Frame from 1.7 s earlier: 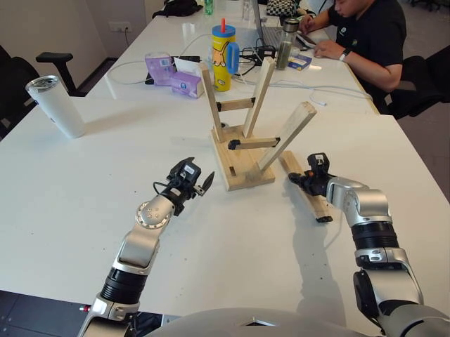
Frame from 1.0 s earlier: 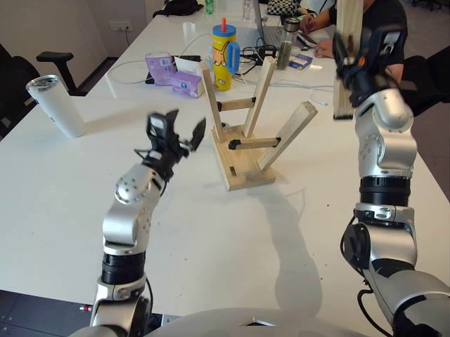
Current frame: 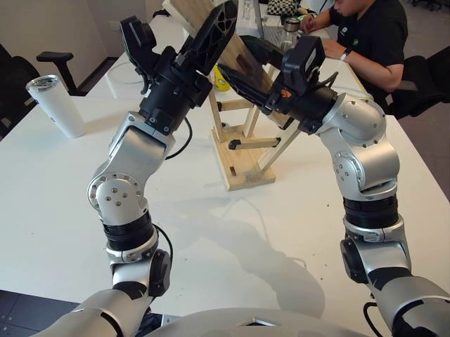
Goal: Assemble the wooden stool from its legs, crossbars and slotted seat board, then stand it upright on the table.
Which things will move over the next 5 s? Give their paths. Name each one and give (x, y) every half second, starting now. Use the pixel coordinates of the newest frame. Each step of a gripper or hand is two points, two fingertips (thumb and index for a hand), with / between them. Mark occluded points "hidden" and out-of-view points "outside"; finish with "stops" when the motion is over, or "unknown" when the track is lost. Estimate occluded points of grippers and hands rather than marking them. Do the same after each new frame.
wooden stool leg: (229, 58) (229, 64) (224, 76) (199, 109) (173, 143) (174, 143) (177, 140) (181, 139) (184, 138) (187, 138) (188, 138)
wooden stool: (250, 133) (250, 133) (249, 133) (243, 134) (238, 134) (233, 135) (233, 135) (232, 135) stops
left gripper: (212, 15)/(233, 1) (203, 24)/(221, 12) (191, 39)/(206, 30) (168, 82)/(180, 73) (146, 124)/(154, 117) (148, 123)/(157, 115) (155, 119)/(164, 111) (163, 119)/(174, 114) (170, 124)/(185, 123) (177, 129)/(195, 131) (178, 130)/(199, 132)
right gripper: (217, 65)/(240, 36) (227, 58)/(251, 26) (238, 62)/(261, 32) (247, 114)/(266, 96) (257, 165)/(271, 160) (250, 166)/(266, 162) (250, 168)/(266, 163) (252, 153)/(269, 148) (256, 129)/(274, 123) (261, 105)/(279, 98) (257, 104)/(274, 94)

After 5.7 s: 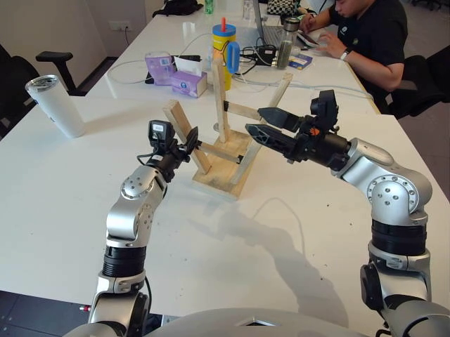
wooden stool leg: (187, 138) (186, 137) (186, 136) (191, 141) (187, 145) (186, 145) (186, 146) (185, 146) (188, 147) (188, 144) (187, 138)
left gripper: (176, 127)/(198, 126) (177, 124)/(195, 119) (152, 59)/(160, 53) (173, 69)/(180, 67) (174, 50)/(181, 47) (160, 35)/(167, 32) (146, 20)/(153, 17) (132, 6)/(139, 1) (182, 57)/(190, 54) (132, 24)/(140, 19) (138, 50)/(146, 49)
right gripper: (245, 126)/(258, 110) (233, 143)/(244, 130) (231, 145)/(241, 130) (240, 147)/(248, 131) (236, 148)/(245, 132) (236, 149)/(244, 132) (235, 149)/(243, 133) (234, 150)/(242, 133) (236, 151)/(244, 135) (228, 159)/(238, 141) (227, 163)/(234, 141)
hand on the right: (319, 48)/(317, 39) (318, 49)/(315, 41) (318, 48)/(314, 47) (318, 46)/(315, 40) (314, 46)/(310, 42) (314, 47)/(310, 43) (314, 47)/(310, 44) (314, 47)/(309, 44) (315, 52)/(312, 48) (317, 48)/(313, 45) (318, 47)/(314, 44)

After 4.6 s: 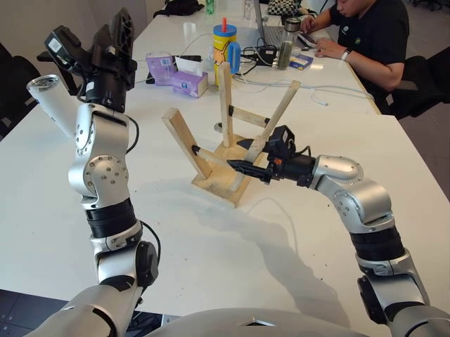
wooden stool leg: (188, 143) (187, 137) (186, 130) (187, 125) (194, 124) (194, 124) (193, 123) (188, 118) (184, 114) (181, 117) (182, 119)
wooden stool: (228, 145) (230, 144) (232, 143) (235, 142) (239, 142) (239, 142) (237, 141) (228, 140) (221, 138) (220, 143) (220, 142)
left gripper: (117, 14)/(125, 8) (143, 59)/(152, 60) (170, 103)/(178, 112) (190, 139)/(198, 152) (181, 142)/(192, 152) (169, 158)/(184, 162) (182, 179)/(187, 181) (180, 169)/(185, 172) (179, 161)/(183, 165) (175, 175)/(180, 177) (168, 178)/(173, 179)
right gripper: (226, 161)/(237, 143) (227, 163)/(233, 141) (227, 165)/(229, 139) (227, 149)/(230, 121) (248, 78)/(267, 57) (328, 82)/(341, 77) (280, 165)/(284, 163) (272, 169)/(276, 166) (265, 171)/(269, 168) (264, 177)/(268, 174) (265, 176)/(268, 173)

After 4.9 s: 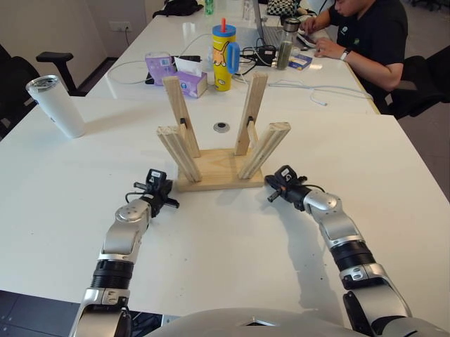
wooden stool leg: (181, 117) (184, 126) (186, 134) (188, 139) (188, 130) (188, 121) (188, 115) stops
wooden stool: (220, 143) (220, 140) (220, 138) (220, 132) (222, 117) (224, 101) (225, 91) (224, 103) (223, 115) stops
left gripper: (168, 180)/(173, 181) (168, 170)/(172, 172) (167, 161)/(172, 163) (166, 149)/(171, 152) (165, 131)/(170, 133) (164, 112)/(169, 114) (164, 99)/(169, 101) (169, 112)/(175, 114) (175, 125)/(180, 126) (168, 151)/(173, 152) (161, 149)/(166, 149)
right gripper: (264, 178)/(268, 176) (267, 167)/(270, 164) (269, 156)/(273, 153) (272, 145)/(276, 142) (275, 134)/(279, 130) (279, 122)/(282, 118) (280, 113)/(283, 108) (276, 113)/(280, 109) (272, 112)/(276, 110) (268, 147)/(273, 147) (273, 154)/(277, 153)
hand on the left: (309, 31)/(305, 34) (309, 31)/(305, 34) (309, 31)/(305, 34) (309, 31)/(305, 34) (308, 31)/(305, 34) (308, 31)/(305, 34) (308, 31)/(304, 34) (308, 30)/(304, 33) (307, 29)/(304, 32) (309, 31)/(305, 34) (307, 20)/(297, 12)

